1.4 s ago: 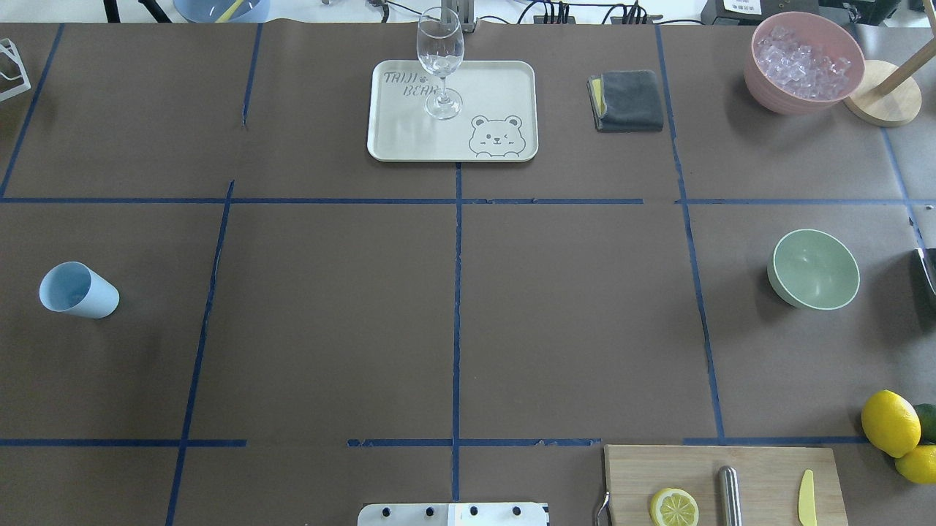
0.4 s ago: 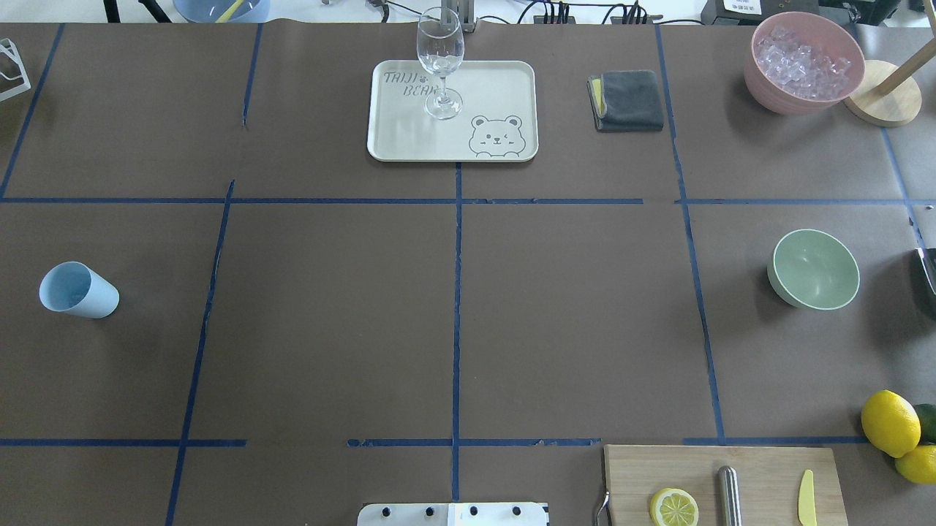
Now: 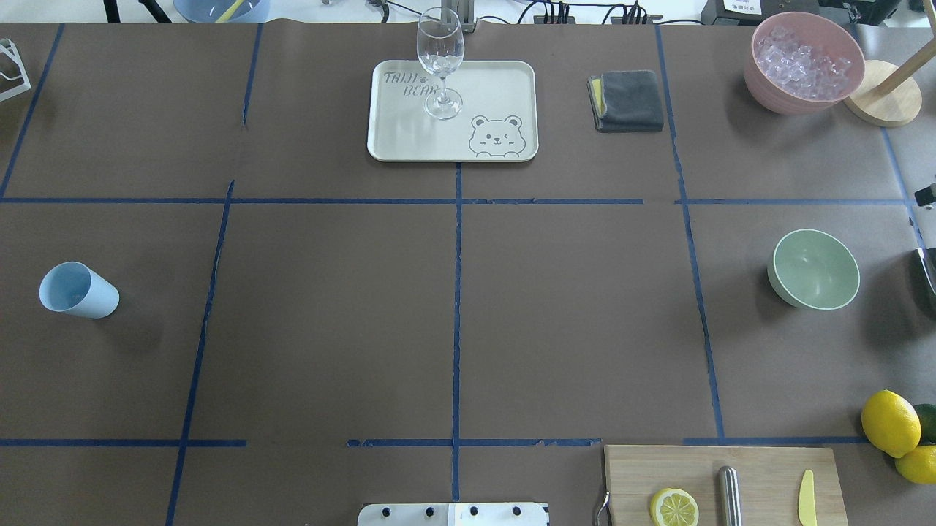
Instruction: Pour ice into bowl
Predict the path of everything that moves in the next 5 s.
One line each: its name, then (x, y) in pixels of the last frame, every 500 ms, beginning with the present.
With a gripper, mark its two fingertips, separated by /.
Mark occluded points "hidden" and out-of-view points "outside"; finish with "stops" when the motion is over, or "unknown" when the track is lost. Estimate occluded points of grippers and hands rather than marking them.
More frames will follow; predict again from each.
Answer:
green bowl: (813, 269) (813, 269) (813, 269) (814, 270) (820, 268) (775, 229) (700, 190) (612, 204) (523, 219) (462, 234) (452, 252)
robot's left gripper: outside outside outside outside outside outside/(19, 192) outside/(35, 260) (20, 315)/(79, 313) (29, 329)/(86, 325) (35, 300)/(93, 295) (40, 285)/(98, 280)
robot's right gripper: (922, 200)/outside (838, 233)/(884, 238) (822, 275)/(869, 278) (829, 285)/(855, 286) (839, 282)/(842, 282) (821, 248)/(823, 249) (720, 206)/(723, 208) (599, 211)/(602, 212) (518, 235)/(521, 236) (501, 258)/(504, 259) (485, 281)/(488, 282)

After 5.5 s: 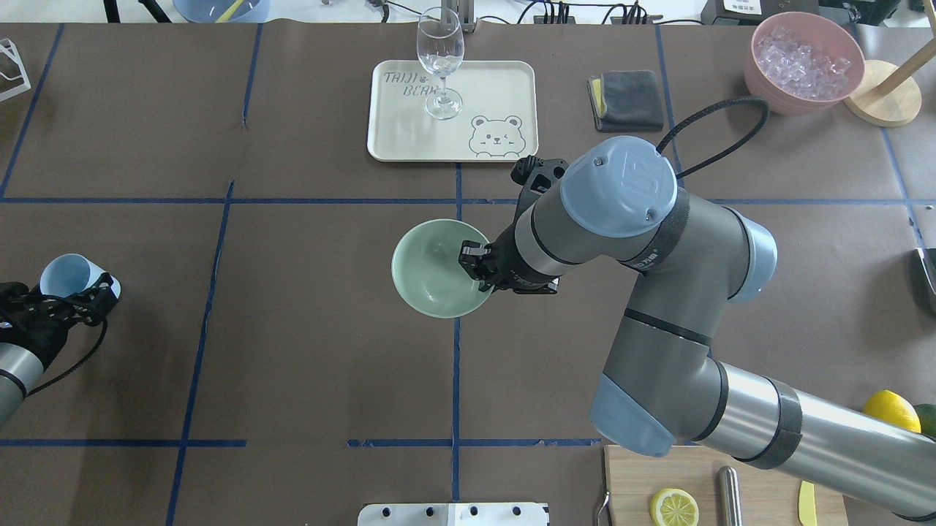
green bowl: (442, 269) (443, 269) (437, 279) (384, 291) (342, 301) stops
light blue cup: (80, 283) (82, 280) (76, 273) (75, 255) (75, 235) (89, 223) (158, 213) (260, 238) (284, 252) (283, 257) (278, 260)
clear ice cubes: hidden hidden hidden hidden hidden hidden (170, 224) (262, 245) (280, 258) hidden hidden
robot's left gripper: (52, 283)/(109, 278) (65, 282)/(118, 278) (67, 275)/(108, 271) (70, 251)/(113, 249) (67, 236)/(112, 236) (81, 220)/(129, 228) (145, 209)/(193, 220) (246, 236)/(288, 254) (253, 241)/(290, 262) (262, 237)/(289, 261) (271, 235)/(280, 263)
robot's right gripper: (483, 285)/(487, 286) (484, 285)/(488, 287) (477, 293)/(481, 294) (407, 304)/(411, 305) (383, 310)/(386, 311) (356, 288)/(389, 295) (397, 250)/(456, 267) (465, 256)/(522, 267) (472, 257)/(530, 268) stops

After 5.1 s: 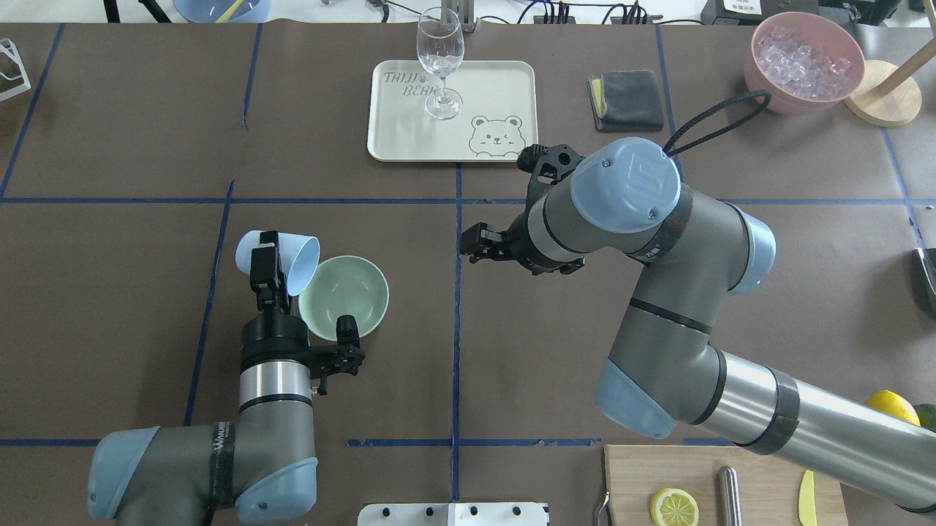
light blue cup: (278, 260) (275, 257) (272, 254) (271, 253) (272, 250) (275, 252) (226, 251) (163, 249) (99, 250) (51, 251) (25, 246)
robot's left gripper: (271, 234)/(279, 263) (277, 233)/(270, 261) (278, 232)/(263, 259) (278, 232)/(261, 258) (281, 230)/(264, 256) (275, 226)/(269, 258) (251, 226)/(267, 261) (172, 222)/(206, 254) (88, 232)/(134, 256) (45, 253)/(93, 267) (8, 235)/(57, 246)
robot's right gripper: (474, 257)/(531, 267) (474, 257)/(531, 268) (472, 257)/(529, 269) (471, 258)/(528, 269) (470, 259)/(528, 270) (467, 263)/(525, 274) (463, 266)/(520, 277) (460, 266)/(518, 277) (419, 271)/(477, 283) (375, 266)/(431, 279) (362, 290)/(414, 301)

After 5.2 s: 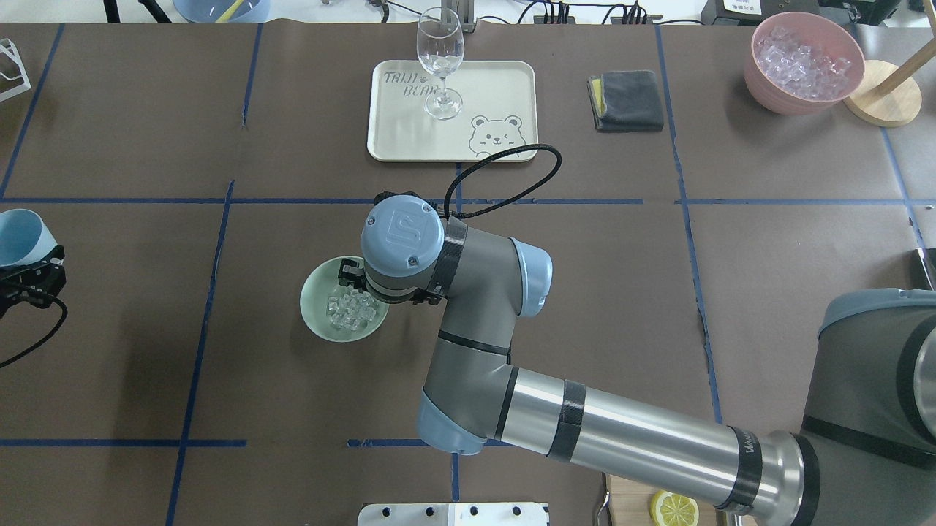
green bowl: (344, 298) (342, 288) (352, 244) (435, 216) (491, 225) (545, 234) (578, 242) (618, 253) (687, 274) (772, 289) (814, 282)
light blue cup: (20, 241) (14, 233) (17, 241) (36, 248) (49, 258) (60, 268) (60, 270) stops
clear ice cubes: (351, 305) (347, 295) (357, 254) (433, 226) (487, 235) (538, 244) (570, 252) (608, 263) (673, 282) (753, 296) (794, 290)
robot's left gripper: (3, 230)/(53, 241) (0, 234)/(50, 243) (6, 243)/(51, 244) (32, 252)/(72, 249) (47, 263)/(89, 261) (51, 268)/(94, 267) (42, 271)/(99, 269) (31, 265)/(91, 264) outside/(54, 241) outside/(18, 196) outside/(12, 191)
robot's right gripper: (366, 297)/(408, 306) (380, 301)/(384, 302) (396, 260)/(399, 261) (480, 230)/(483, 231) (549, 236)/(552, 237) (583, 246)/(586, 246) (612, 249)/(615, 249) (655, 260)/(658, 261) (719, 290)/(721, 290) (799, 289)/(801, 289) (843, 284)/(845, 284)

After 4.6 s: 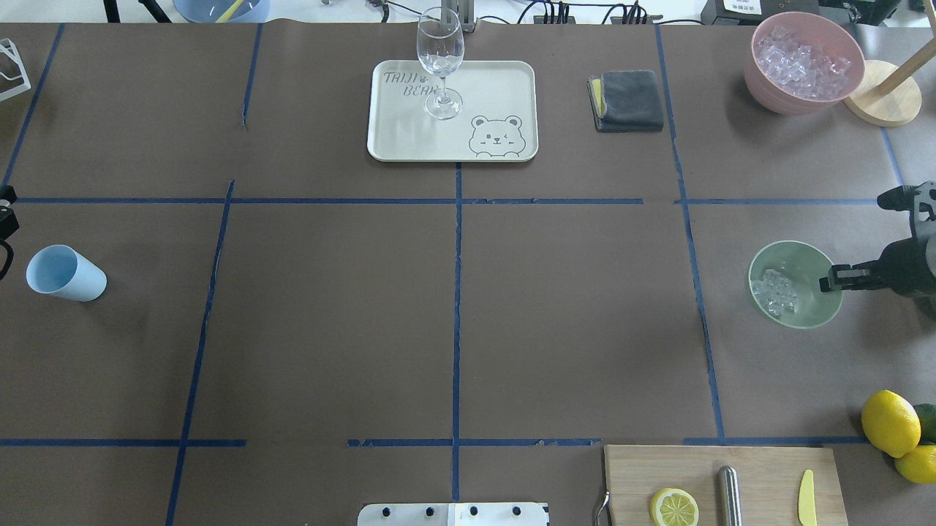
green bowl: (796, 285) (816, 282) stops
clear ice cubes: (775, 292) (797, 290) stops
robot's left gripper: outside/(14, 192) outside/(13, 194) outside/(8, 200) outside outside outside outside outside outside outside outside
robot's right gripper: (817, 286)/(820, 286) (844, 283)/(847, 283) (857, 271)/(897, 269) (921, 254)/outside outside outside outside outside outside stops

